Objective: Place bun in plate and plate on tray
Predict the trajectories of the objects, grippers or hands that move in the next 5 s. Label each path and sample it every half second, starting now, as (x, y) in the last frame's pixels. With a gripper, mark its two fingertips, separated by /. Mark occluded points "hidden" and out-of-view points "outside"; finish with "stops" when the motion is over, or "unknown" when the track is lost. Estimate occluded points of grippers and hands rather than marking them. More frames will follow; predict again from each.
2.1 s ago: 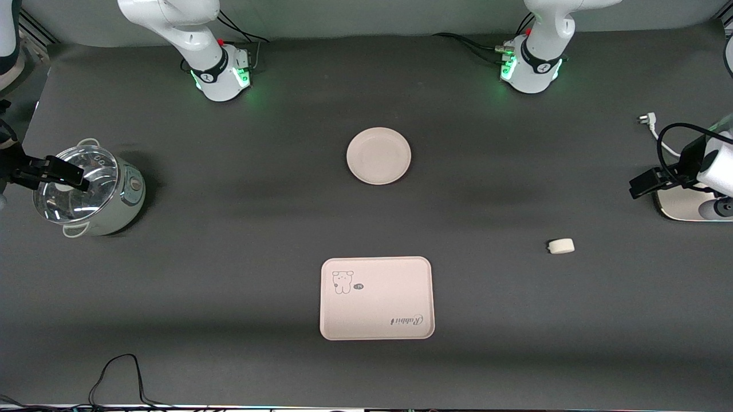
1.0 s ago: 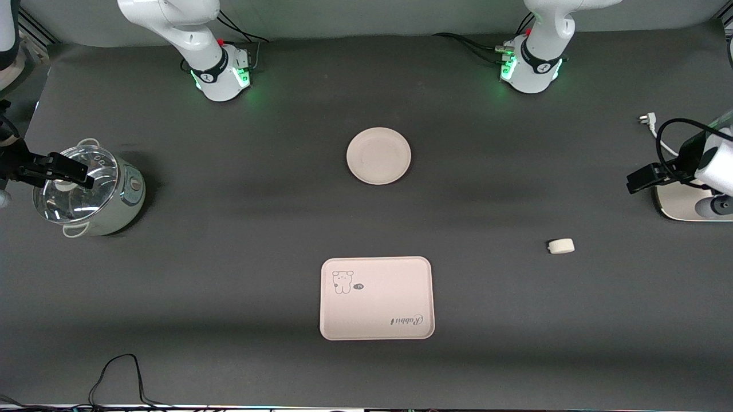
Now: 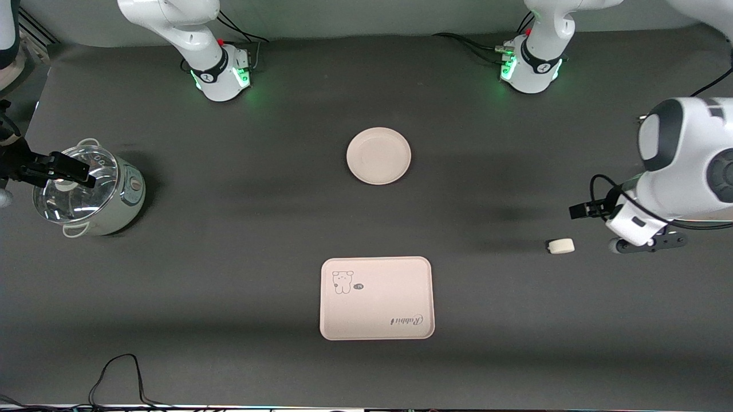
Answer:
small white bun: (561, 246) (561, 246) (561, 246) (561, 246) (565, 244) (594, 221) (631, 153) (526, 148) (472, 145) hidden hidden
robot's left gripper: (574, 215)/(612, 210) (552, 240)/(585, 236) (552, 249)/(582, 245) (547, 248)/(576, 243) (556, 248)/(565, 247) (593, 220)/(602, 218) (638, 151)/(650, 149) (544, 149)/(555, 146) (413, 141)/(422, 137) (375, 145)/(382, 142) (381, 156)/(390, 153)

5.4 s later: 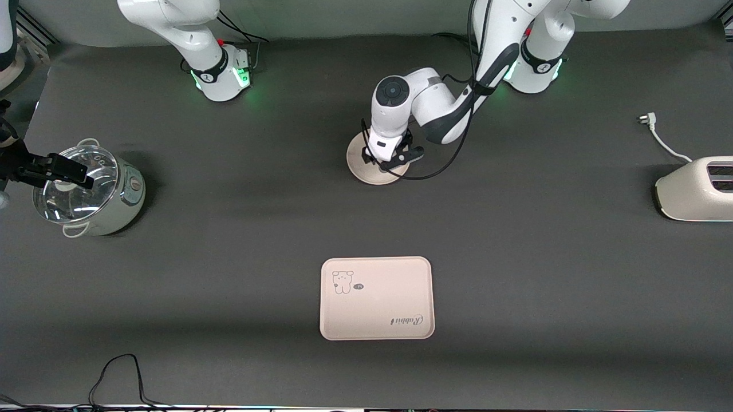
robot's left gripper: (372, 161)/(396, 150) (377, 174)/(403, 160) (456, 203)/(491, 186) (579, 193)/(624, 178) (629, 179)/(677, 167) (638, 165)/(685, 152) (650, 156)/(698, 147) (652, 162)/(702, 158) (642, 177)/(691, 175) (640, 174)/(691, 174) (630, 173)/(681, 174)
robot's right gripper: (46, 183)/(90, 184) (48, 182)/(92, 183) (88, 175)/(133, 171) (198, 140)/(242, 136) (294, 96)/(337, 90) (310, 92)/(350, 85) (313, 117)/(349, 112) (318, 143)/(349, 140) (336, 160)/(364, 157) (333, 165)/(359, 162) (335, 165)/(357, 164)

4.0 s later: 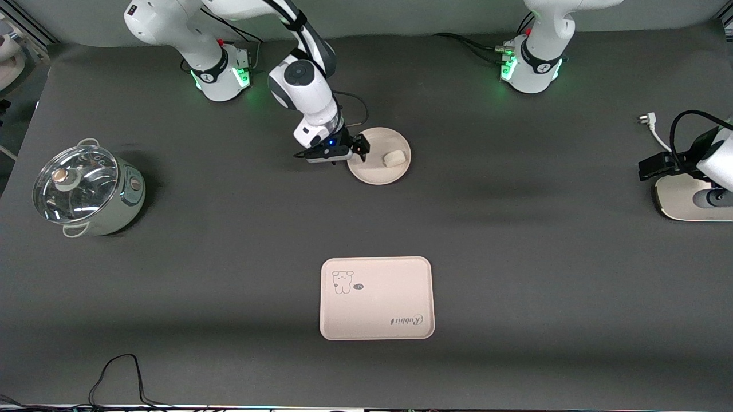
small white bun: (394, 158) (394, 158) (394, 158) (392, 164) (394, 171) (393, 167) (398, 208) (396, 277) (392, 307) stops
round cream plate: (379, 156) (379, 156) (379, 156) (378, 160) (379, 165) (377, 160) (382, 201) (379, 267) (377, 297) stops
robot's left gripper: (642, 177)/(691, 174) (637, 174)/(687, 174) (630, 172)/(681, 174) (628, 171)/(679, 173) (625, 170)/(676, 172) (625, 168)/(675, 170) stops
robot's right gripper: (336, 162)/(364, 159) (333, 165)/(359, 162) (336, 166)/(356, 164) (346, 166)/(349, 166) (349, 169)/(350, 169) (339, 162)/(340, 162) (344, 199)/(345, 199) (339, 265)/(341, 265) (340, 293)/(342, 294) (345, 291)/(346, 291) (337, 289)/(355, 291)

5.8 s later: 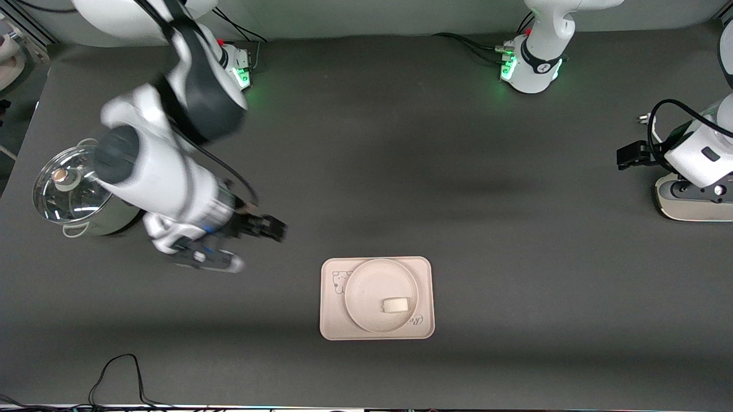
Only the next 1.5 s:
robot's left gripper: (622, 165)/(671, 168) (620, 166)/(669, 167) (628, 156)/(679, 156) (635, 143)/(688, 141)
robot's right gripper: (244, 236)/(283, 240) (107, 180)/(148, 177) (65, 178)/(106, 177) (63, 180)/(104, 180)

